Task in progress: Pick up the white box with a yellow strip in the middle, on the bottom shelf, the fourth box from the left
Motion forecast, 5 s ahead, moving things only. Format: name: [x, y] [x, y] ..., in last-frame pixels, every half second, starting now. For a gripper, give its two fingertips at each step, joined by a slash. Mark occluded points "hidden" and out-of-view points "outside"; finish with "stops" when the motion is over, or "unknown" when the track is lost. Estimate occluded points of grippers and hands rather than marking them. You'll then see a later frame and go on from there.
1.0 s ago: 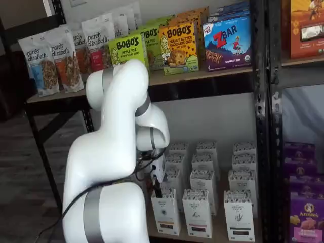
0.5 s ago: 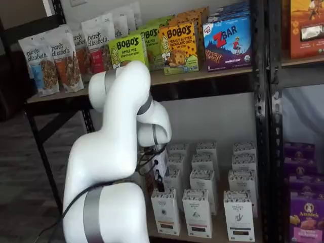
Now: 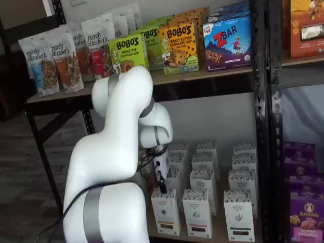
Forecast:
white box with yellow strip: [166, 212] [166, 212] [166, 212] [166, 212] [166, 212] [166, 212] [166, 212] [166, 212] [163, 215] [159, 220] [156, 224]
gripper: [164, 188]/[168, 173] [165, 193]/[169, 179] [166, 197]/[170, 183] [166, 201]/[170, 187] [166, 200]/[170, 189] [164, 201]/[167, 191] [164, 201]/[167, 190] [163, 200]/[166, 192] [161, 202]/[163, 195] [157, 207]/[160, 199] [154, 209]/[156, 200]

